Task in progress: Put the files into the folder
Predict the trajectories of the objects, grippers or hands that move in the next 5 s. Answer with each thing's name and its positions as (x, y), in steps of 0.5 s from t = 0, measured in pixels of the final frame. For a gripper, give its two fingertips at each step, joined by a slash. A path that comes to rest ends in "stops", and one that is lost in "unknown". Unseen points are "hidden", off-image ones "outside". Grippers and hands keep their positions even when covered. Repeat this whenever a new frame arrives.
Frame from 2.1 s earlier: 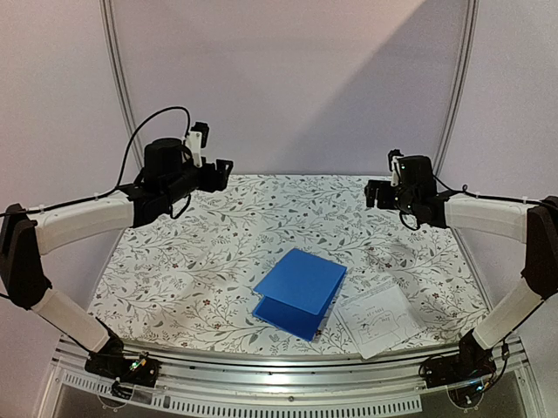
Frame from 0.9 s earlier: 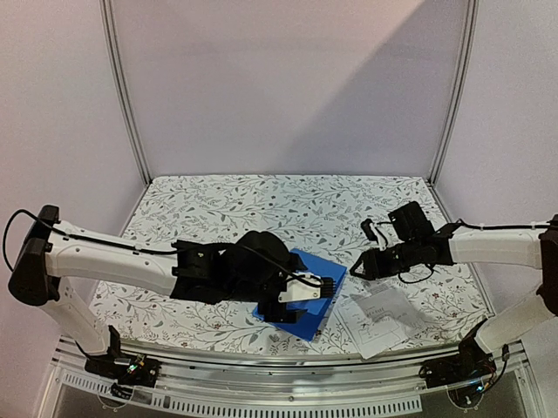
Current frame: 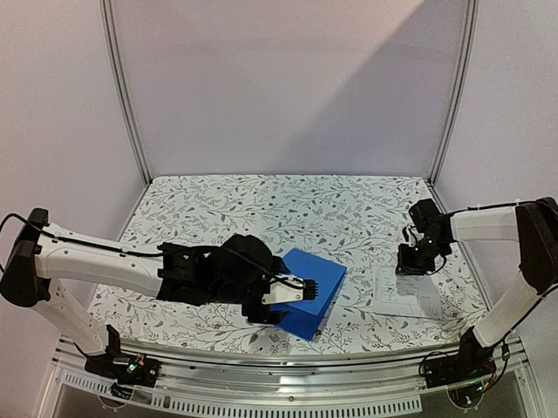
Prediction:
blue folder: (300, 293) (301, 294) (307, 294) (325, 286) (332, 262) (308, 253) (288, 261) (283, 274) (282, 275) (289, 276) (295, 278)
robot's left gripper: (288, 273)/(288, 310) (291, 287)/(289, 312) (310, 260)/(310, 260) (320, 236)/(320, 236) (305, 212)/(305, 212) (266, 209)/(266, 209) (227, 245)/(227, 245) (212, 260)/(212, 260) (198, 265)/(211, 262) (195, 245)/(213, 247) (220, 248)/(234, 264)
robot's right gripper: (396, 271)/(404, 272) (385, 238)/(398, 241) (370, 236)/(382, 238) (366, 226)/(382, 228) (365, 209)/(385, 212) (340, 202)/(354, 203) (304, 236)/(316, 235) (290, 263)/(302, 261) (289, 271)/(306, 266) (292, 274)/(309, 268) (293, 275)/(311, 270)

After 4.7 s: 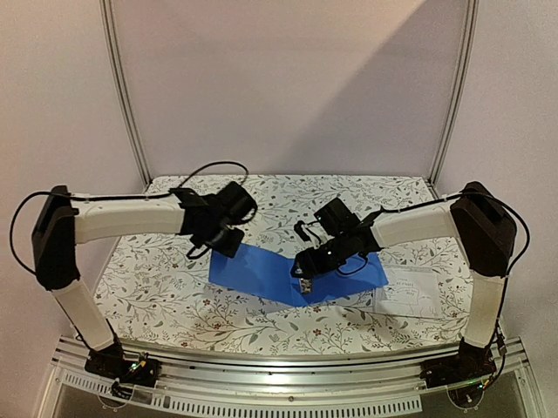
blue folder: (296, 276) (295, 280) (299, 282) (303, 283) (303, 278) (303, 273) (301, 275) (295, 289) (291, 297) (289, 291) (288, 292)
robot's left gripper: (215, 236)/(233, 245) (212, 241)/(230, 262) (239, 233)/(258, 251) (256, 248)/(275, 265) (248, 177)/(277, 190) (306, 229)/(327, 232) (286, 286)/(301, 290) (264, 312)/(278, 318) (267, 279)/(280, 286) (266, 269)/(281, 278) (288, 292)/(293, 294)
robot's right gripper: (292, 274)/(309, 269) (293, 276)/(310, 271) (292, 276)/(309, 271) (291, 275)/(308, 270) (289, 276)/(307, 271) (288, 275)/(306, 271) (289, 271)/(305, 271) (296, 278)/(313, 277) (304, 289)/(318, 288) stops

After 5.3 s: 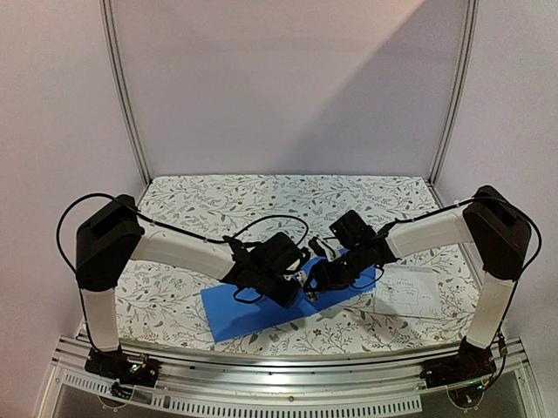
robot's right gripper: (305, 290)/(318, 290) (317, 297)/(322, 296) (311, 298)/(317, 298) (312, 295)/(319, 294) (308, 287)/(313, 286) (306, 291)/(310, 290) (304, 290)/(308, 290) (314, 304)/(319, 303) (306, 292)/(310, 291) (307, 298)/(310, 297) (309, 298)/(309, 298)

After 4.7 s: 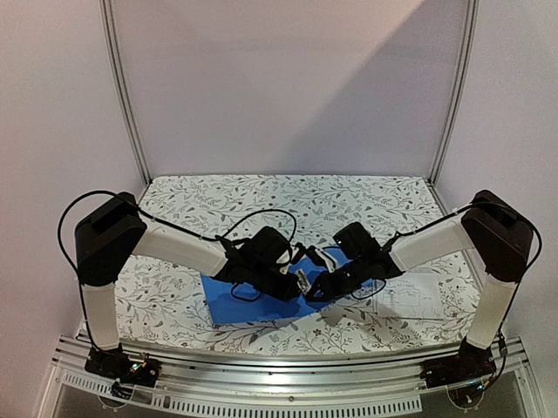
blue folder: (288, 287) (284, 286) (282, 289) (284, 284) (287, 285) (291, 283) (295, 282) (294, 280) (286, 278) (279, 276) (279, 276)
robot's left gripper: (296, 294)/(298, 295) (295, 294)/(297, 295) (269, 282)/(279, 283) (282, 274)/(286, 273) (287, 275)/(291, 273) (292, 271)/(297, 269) (298, 271)/(303, 269) (299, 268)/(299, 268) (288, 267)/(288, 267) (279, 267)/(279, 267) (279, 267)/(279, 267)
robot's right gripper: (307, 299)/(309, 298) (309, 298)/(309, 298) (305, 297)/(306, 297) (304, 296)/(304, 296) (304, 296)/(305, 296) (305, 296)/(305, 296) (304, 296)/(305, 296) (305, 295)/(306, 295) (308, 294)/(310, 295) (301, 291)/(304, 292) (287, 286)/(291, 287)

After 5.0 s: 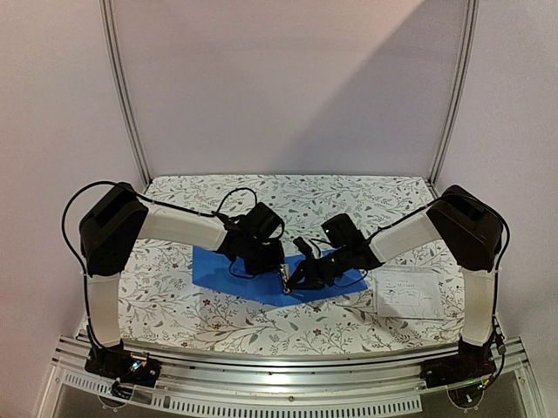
robot's left gripper: (279, 267)/(279, 267) (279, 267)/(279, 267) (279, 267)/(279, 267) (279, 267)/(279, 267) (279, 266)/(279, 266) (280, 266)/(280, 266) (280, 266)/(280, 266) (280, 267)/(280, 267) (280, 266)/(280, 266) (282, 266)/(282, 266) (283, 269)/(293, 265)
robot's right gripper: (287, 286)/(291, 287) (286, 289)/(289, 290) (287, 290)/(288, 290) (290, 290)/(290, 290) (293, 279)/(293, 279) (283, 284)/(287, 285) (288, 293)/(292, 293) (287, 293)/(288, 293) (293, 293)/(293, 293) (284, 273)/(288, 274) (296, 264)/(300, 266)

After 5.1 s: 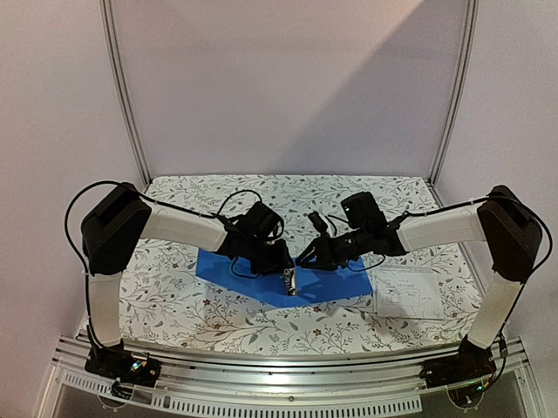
robot's left gripper: (283, 269)/(293, 265) (283, 240)/(296, 241) (285, 266)/(294, 278) (281, 261)/(290, 273) (275, 213)/(286, 223) (278, 211)/(303, 229) (340, 228)/(360, 243) (384, 253)/(399, 260) (369, 259)/(383, 256) (374, 272)/(386, 268) (375, 275)/(387, 271)
robot's right gripper: (297, 263)/(302, 265) (309, 269)/(314, 270) (318, 278)/(319, 278) (320, 287)/(321, 287) (319, 287)/(320, 287) (325, 268)/(334, 269) (377, 256)/(399, 257) (414, 278)/(439, 284) (416, 288)/(440, 297) stops

